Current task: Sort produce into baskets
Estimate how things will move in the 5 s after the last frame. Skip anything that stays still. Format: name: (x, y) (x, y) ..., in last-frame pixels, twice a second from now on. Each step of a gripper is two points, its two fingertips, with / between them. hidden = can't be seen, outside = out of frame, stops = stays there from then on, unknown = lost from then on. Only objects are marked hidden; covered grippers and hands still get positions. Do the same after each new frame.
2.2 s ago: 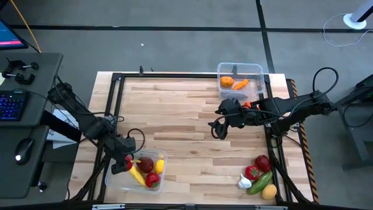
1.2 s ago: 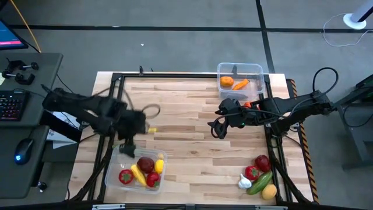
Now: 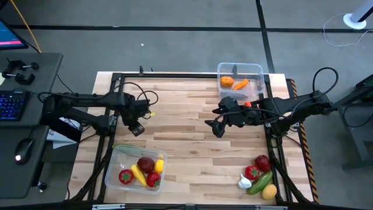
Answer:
red tomato: (126, 176) (126, 179) (126, 181) stops
green cucumber: (124, 148) (124, 148) (124, 149) (123, 149) (123, 149) (131, 149) (151, 136) (163, 116) (167, 117) (166, 118) (164, 119)
robot's left gripper: (133, 128)/(134, 130) (129, 138)/(129, 138) (125, 149)/(125, 149) (127, 151)/(127, 151) (123, 153)/(123, 153) (128, 150)/(128, 150) (154, 121)/(154, 121) (166, 100)/(166, 100) (166, 96)/(168, 98) (163, 106)/(168, 113) (166, 111)/(165, 123)

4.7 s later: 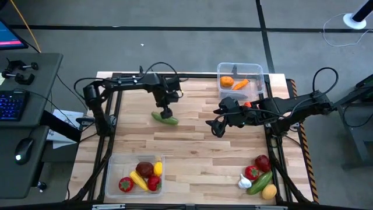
green cucumber: (165, 118) (164, 120) (164, 120) (165, 120) (165, 116) (155, 122) (140, 140) (144, 135) (144, 135) (147, 131) (182, 105)
robot's left gripper: (165, 109)/(168, 118) (169, 109)/(168, 121) (168, 108)/(172, 118) (165, 112)/(172, 120) (167, 114)/(170, 118) (161, 117)/(163, 121) (146, 132)/(147, 139) (149, 131)/(149, 137) (149, 131)/(149, 137) (149, 132)/(149, 138) (182, 104)/(184, 110)
robot's right gripper: (206, 122)/(213, 112) (206, 121)/(213, 112) (206, 121)/(214, 112) (207, 122)/(214, 112) (208, 122)/(215, 112) (208, 124)/(215, 113) (208, 124)/(214, 113) (208, 123)/(214, 112) (206, 122)/(213, 112) (206, 122)/(213, 112) (210, 80)/(221, 76)

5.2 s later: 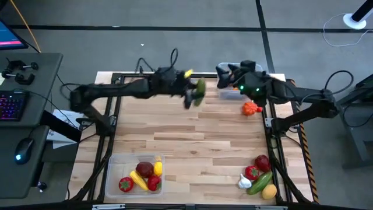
green cucumber: (199, 92) (224, 68) (229, 71) (232, 87) stops
robot's left gripper: (202, 89)/(203, 95) (228, 63)/(230, 68) (232, 64)/(235, 70) (231, 62)/(234, 70) (223, 75)/(223, 79) (209, 98)/(211, 105) (180, 85)/(183, 94) (173, 86)/(177, 96) stops
robot's right gripper: (217, 67)/(228, 65) (221, 61)/(232, 59) (220, 61)/(231, 59) (221, 61)/(232, 59) (231, 76)/(240, 72) (235, 131)/(240, 122) (245, 172)/(247, 160) (248, 182)/(249, 169) (246, 182)/(246, 168) (251, 178)/(250, 163) (250, 181)/(250, 166)

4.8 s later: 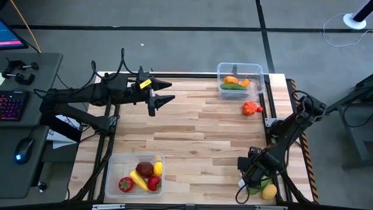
red tomato: hidden hidden hidden hidden (207, 146) (161, 152) (147, 164) (148, 173) (155, 167) stops
robot's left gripper: (172, 85)/(175, 96) (172, 85)/(175, 96) (172, 84)/(175, 95) (139, 56)/(138, 66) (123, 53)/(120, 63) (130, 55)/(128, 64) (132, 57)/(129, 64) (131, 55)/(127, 63) (131, 55)/(127, 62) (138, 57)/(137, 65) (146, 61)/(147, 70)
robot's right gripper: (249, 180)/(250, 164) (251, 181)/(250, 166) (251, 182)/(250, 166) (247, 169)/(246, 158) (207, 153)/(208, 141) (162, 160)/(160, 147) (145, 173)/(143, 158) (150, 183)/(144, 166) (159, 159)/(152, 143) (209, 149)/(204, 136) (233, 174)/(234, 162)

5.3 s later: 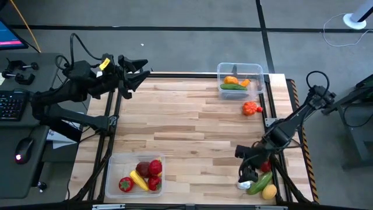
green cucumber: (260, 183) (260, 183) hidden hidden hidden hidden (220, 155) (231, 88) (238, 69) (229, 78) (226, 81)
white garlic bulb: (244, 183) (244, 183) (244, 183) (241, 180) (237, 178) stops
robot's right gripper: (239, 182)/(240, 171) (257, 191)/(255, 176) (259, 193)/(255, 178) (255, 189)/(251, 174) (254, 186)/(253, 177) (251, 179)/(249, 171) (214, 153)/(216, 146) (226, 85)/(233, 82) (234, 66)/(242, 65) (232, 66)/(244, 63) (224, 123)/(229, 117)

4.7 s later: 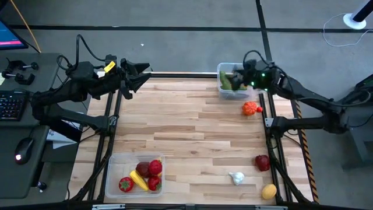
white garlic bulb: (237, 178) (237, 178) (237, 178) hidden hidden hidden hidden (218, 143) hidden hidden hidden
robot's right gripper: (224, 77)/(232, 71) (226, 138)/(230, 131) (221, 158)/(225, 149) (227, 174)/(232, 159) (231, 182)/(237, 169) (235, 186)/(241, 172) (237, 182)/(241, 170) (220, 146)/(223, 136) (224, 86)/(231, 79) (245, 74)/(254, 72) (241, 75)/(253, 73)

